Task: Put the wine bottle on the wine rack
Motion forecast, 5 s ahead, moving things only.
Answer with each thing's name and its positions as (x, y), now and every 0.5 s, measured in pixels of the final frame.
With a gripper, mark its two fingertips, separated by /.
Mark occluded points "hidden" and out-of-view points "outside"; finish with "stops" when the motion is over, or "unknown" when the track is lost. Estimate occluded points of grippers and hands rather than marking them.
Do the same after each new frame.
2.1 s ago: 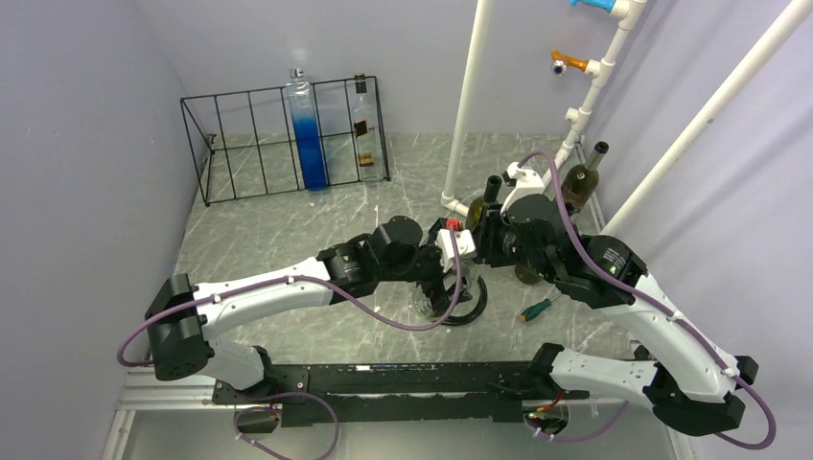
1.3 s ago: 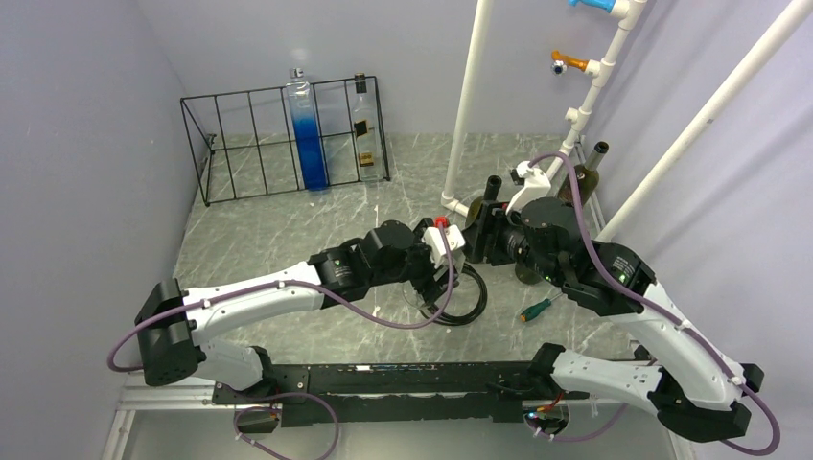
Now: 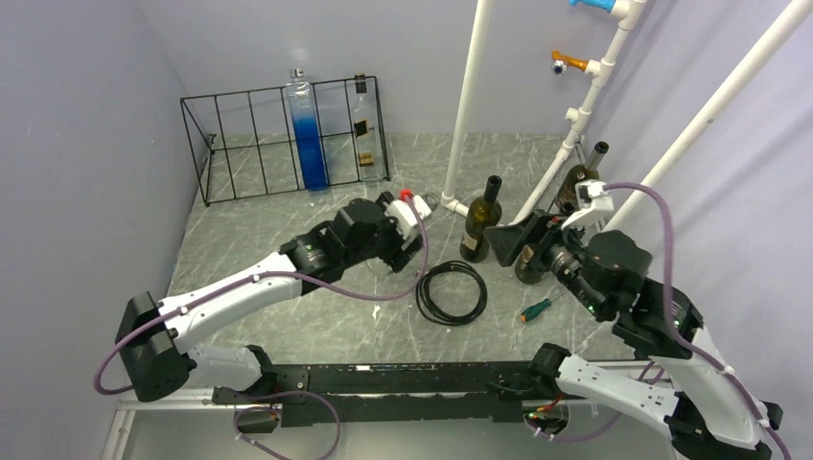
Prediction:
clear glass bottle: (399, 238) (337, 205) (276, 171) (243, 154) (238, 149) stops
robot's left gripper: (398, 219)/(418, 246) (334, 185)/(362, 201) (256, 162)/(288, 163) (227, 140)/(258, 140) (218, 144)/(246, 140) (225, 144)/(253, 139) (223, 140)/(254, 134) (219, 128)/(252, 119) (256, 154)/(284, 139) (319, 167)/(351, 176) (346, 178)/(374, 193)
robot's right gripper: (486, 228)/(518, 229) (445, 240)/(479, 235) (418, 249)/(450, 237) (418, 254)/(451, 240) (422, 253)/(456, 240) (420, 254)/(454, 242) (420, 254)/(453, 242) (418, 255)/(451, 243) (416, 257)/(449, 245) (431, 236)/(468, 227) (470, 210)/(515, 206)

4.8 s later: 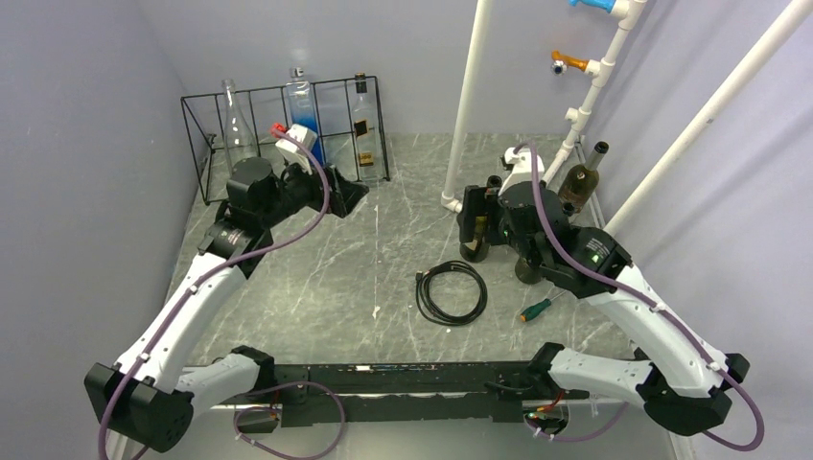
olive wine bottle with silver neck: (544, 247) (544, 247) (544, 247) (544, 247) (541, 247) (540, 252) (506, 268) (459, 272) (430, 265) (426, 269) (426, 272)
robot's left gripper: (338, 174)/(367, 188) (365, 189)/(390, 208) (365, 189)/(391, 209) (368, 191)/(393, 210) (372, 197)/(397, 214) (373, 198)/(398, 215) (379, 203)/(403, 219) (400, 214)/(417, 232) (419, 231)/(438, 260) (428, 252)/(445, 283) (428, 254)/(445, 284)
robot's right gripper: (461, 216)/(505, 212) (487, 192)/(536, 189) (537, 192)/(585, 201) (537, 213)/(574, 225) (547, 212)/(568, 221) (554, 223)/(567, 227) (526, 233)/(539, 234) (473, 231)/(480, 235) (471, 221)/(476, 227) (471, 227)/(476, 233) (471, 231)/(476, 237)

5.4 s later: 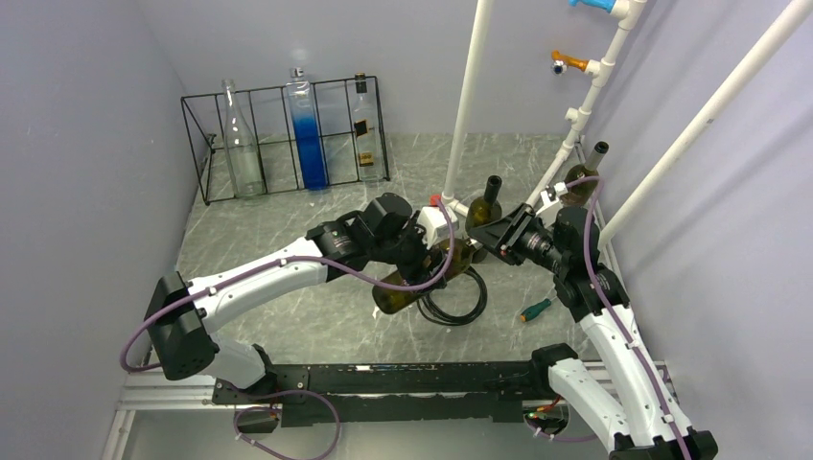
olive wine bottle with silver neck: (426, 273) (424, 273) (422, 272) (408, 258) (393, 245) (367, 223) (325, 197) (282, 172) (240, 155) (216, 146) (209, 147)
robot's left gripper: (430, 258)/(444, 283) (427, 258)/(442, 283) (423, 258)/(439, 283) (419, 253)/(435, 278) (399, 238)/(417, 265) (360, 212)/(385, 233) (308, 191)/(338, 202) (263, 163)/(294, 168) (217, 151)/(249, 152) (196, 144)/(227, 143) (193, 147)/(221, 145)
robot's right gripper: (471, 232)/(476, 237) (468, 229)/(477, 239) (474, 219)/(490, 230) (491, 217)/(512, 227) (500, 220)/(524, 230) (499, 229)/(526, 238) (508, 232)/(542, 239) (498, 235)/(531, 240) (523, 235)/(558, 238) stops

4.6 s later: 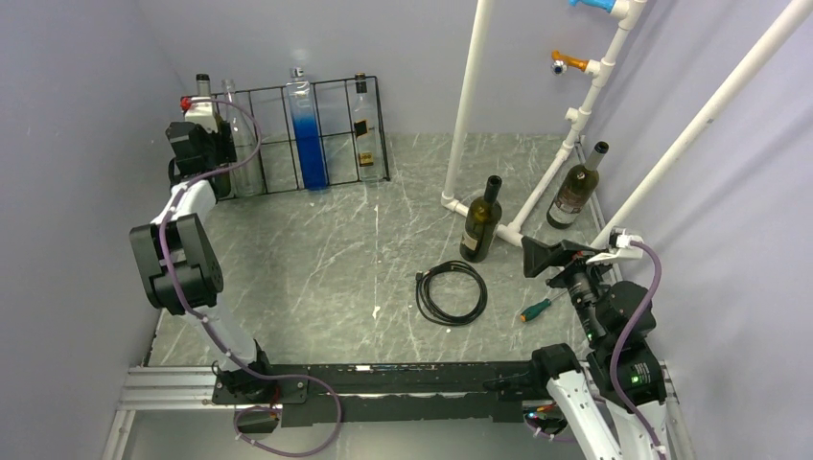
robot's left gripper: (196, 143)/(226, 142) (193, 148)/(221, 145) (193, 146)/(221, 143) (193, 149)/(221, 145) (186, 145)/(221, 140) (180, 140)/(216, 133) (206, 119)/(248, 113) (235, 130)/(278, 134) (328, 161)/(354, 177) (376, 186)/(392, 208) (393, 200)/(407, 223)
robot's right gripper: (526, 236)/(563, 239) (525, 232)/(563, 237) (524, 231)/(562, 236) (523, 230)/(561, 236) (522, 230)/(560, 236) (522, 230)/(559, 236) (519, 232)/(556, 236) (514, 241)/(549, 247) (522, 244)/(559, 254) (494, 221)/(530, 227) (484, 190)/(521, 194)

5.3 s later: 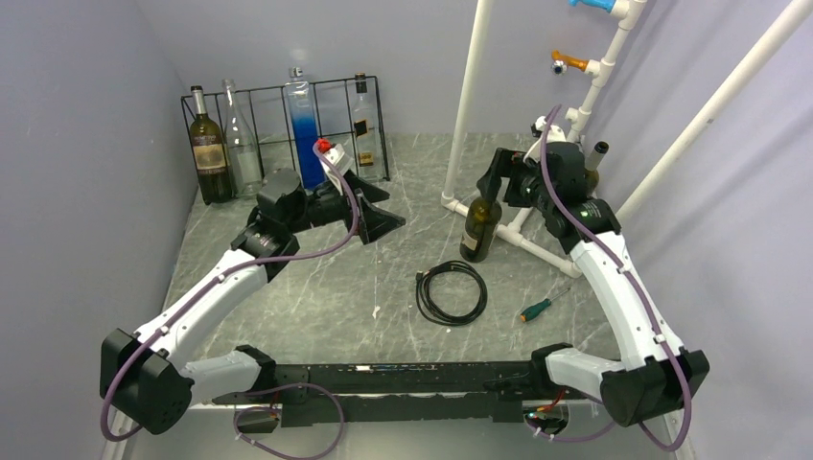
dark green wine bottle with black neck: (481, 224) (480, 224) (480, 229) (479, 234) (457, 240) (438, 254) (426, 263) (425, 263) (424, 263) (418, 259) (410, 255)
robot's left gripper: (389, 196)/(404, 220) (389, 197)/(405, 221) (389, 196)/(406, 220) (390, 195)/(407, 217) (394, 202)/(412, 221) (414, 219)/(432, 245) (426, 240)/(446, 270) (422, 243)/(443, 273) (425, 248)/(440, 272) (412, 245)/(430, 269) (408, 243)/(427, 267)
robot's right gripper: (479, 183)/(514, 187) (467, 195)/(494, 195) (483, 199)/(495, 199) (486, 205)/(498, 205) (475, 209)/(486, 210) (450, 226)/(459, 226) (450, 226)/(459, 227) (449, 227)/(458, 227) (450, 227)/(459, 228) (457, 215)/(478, 216) (487, 224)/(515, 226)

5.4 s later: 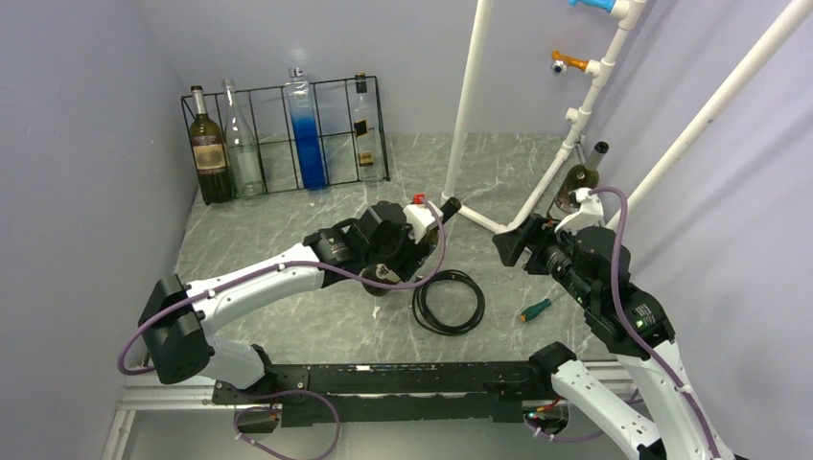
dark green wine bottle with black neck: (405, 252) (394, 241) (364, 217) (316, 179) (285, 147) (278, 136) (274, 142) stops
robot's left gripper: (401, 239)/(421, 262) (383, 229)/(404, 252) (360, 209)/(385, 228) (299, 174)/(329, 181) (264, 138)/(293, 138) (264, 133)/(291, 129) (261, 144)/(287, 138) (263, 143)/(288, 138) (243, 120)/(278, 111) (251, 142)/(283, 128) (325, 179)/(354, 177)

